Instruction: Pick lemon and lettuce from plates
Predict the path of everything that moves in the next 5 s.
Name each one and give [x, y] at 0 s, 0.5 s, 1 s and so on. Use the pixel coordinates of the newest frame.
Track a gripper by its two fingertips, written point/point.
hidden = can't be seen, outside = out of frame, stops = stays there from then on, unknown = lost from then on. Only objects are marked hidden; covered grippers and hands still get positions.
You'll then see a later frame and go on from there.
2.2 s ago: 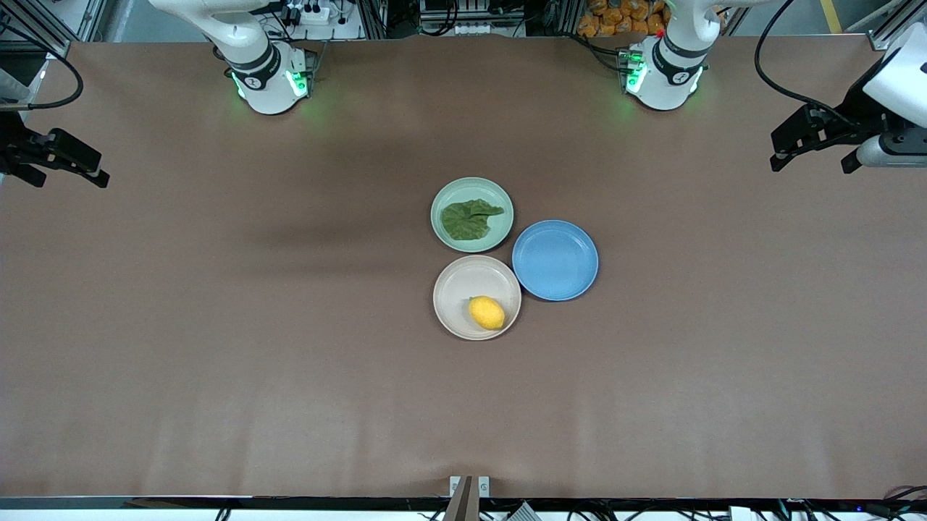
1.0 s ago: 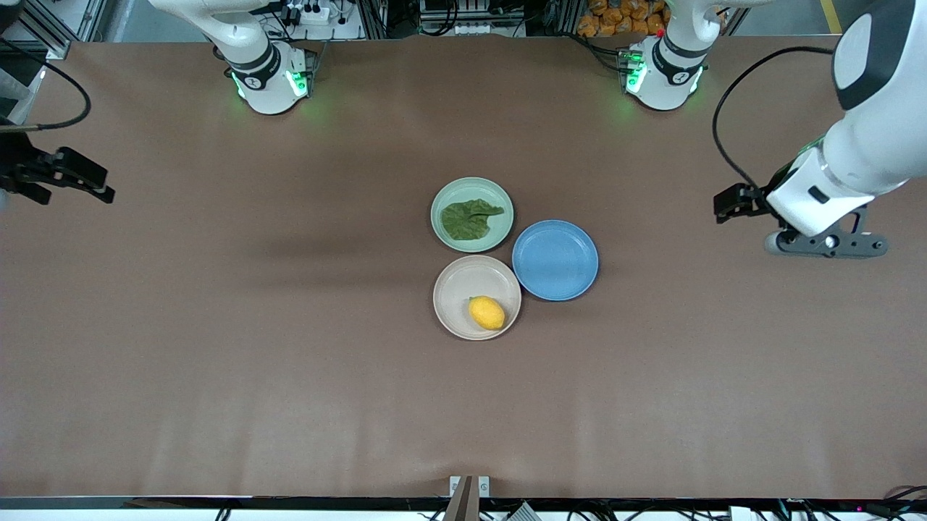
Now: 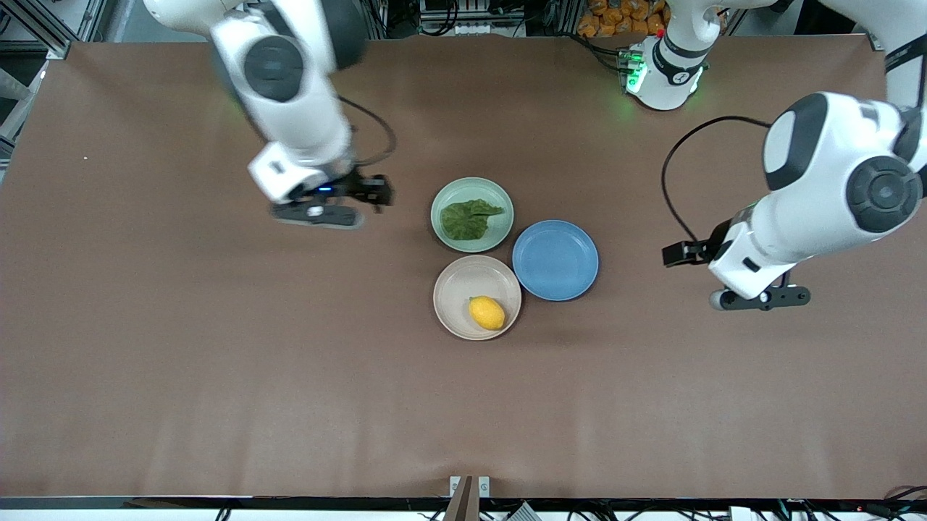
green lettuce leaf: [469, 219] [469, 219] [469, 219] [469, 219] [469, 219] [469, 219] [471, 220] [473, 225] [454, 212] [359, 237] [257, 267]
robot's left gripper: [668, 263]/[717, 260] [636, 287]/[682, 278] [603, 308]/[646, 295] [575, 322]/[614, 306] [566, 324]/[606, 309] [560, 327]/[599, 310] [521, 341]/[552, 319] [505, 338]/[530, 311] [495, 334]/[520, 308] [483, 335]/[509, 311] [473, 332]/[499, 308]
robot's right gripper: [331, 203]/[380, 209] [430, 202]/[472, 209] [454, 215]/[494, 219] [457, 200]/[494, 204] [460, 203]/[493, 208] [461, 208]/[491, 212] [466, 214]/[487, 217] [482, 218]/[483, 219] [461, 199]/[463, 200] [390, 202]/[392, 202] [260, 248]/[262, 248]

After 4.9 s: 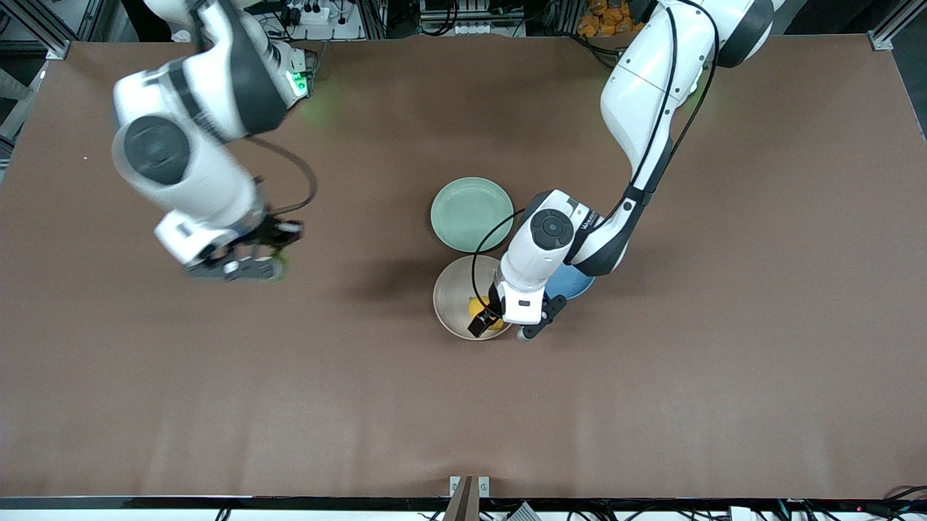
green lettuce leaf: [271, 262] [198, 293] [218, 311] [233, 314] [242, 314] stops
yellow lemon: [487, 313] [487, 313] [487, 313] [489, 312] [510, 312] [553, 308] [604, 295] [650, 285] [660, 288] [670, 291] [678, 291]
robot's left gripper: [476, 333]/[501, 310] [467, 327]/[493, 303] [474, 329]/[496, 308] [481, 325]/[498, 308] [500, 326]/[518, 306] [547, 326]/[569, 308] [592, 314]/[616, 299] [642, 299]/[667, 286] [666, 296]/[692, 286] [670, 301]/[695, 293] [666, 308]/[701, 297]
robot's right gripper: [278, 243]/[280, 243] [189, 275]/[191, 275] [220, 297]/[222, 297] [214, 302]/[238, 302] [185, 294]/[228, 293] [143, 269]/[192, 270] [100, 264]/[154, 266] [55, 260]/[113, 264] [18, 226]/[80, 233] [22, 226]/[84, 232] [11, 212]/[77, 217]

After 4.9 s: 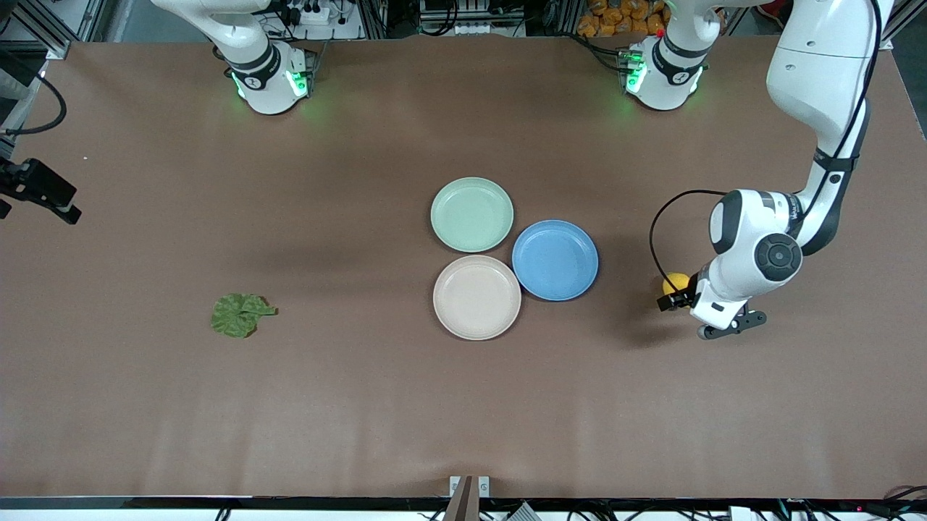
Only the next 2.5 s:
robot's left gripper: [665, 307]/[698, 296] [680, 307]/[716, 295] [708, 279]/[745, 266] [705, 259]/[746, 248] [746, 239]/[796, 227] [765, 189]/[824, 181]
robot's right gripper: [10, 214]/[75, 219] [19, 203]/[85, 207] [60, 177]/[121, 177] [62, 180]/[120, 177] [57, 182]/[114, 180] [53, 181]/[112, 179]

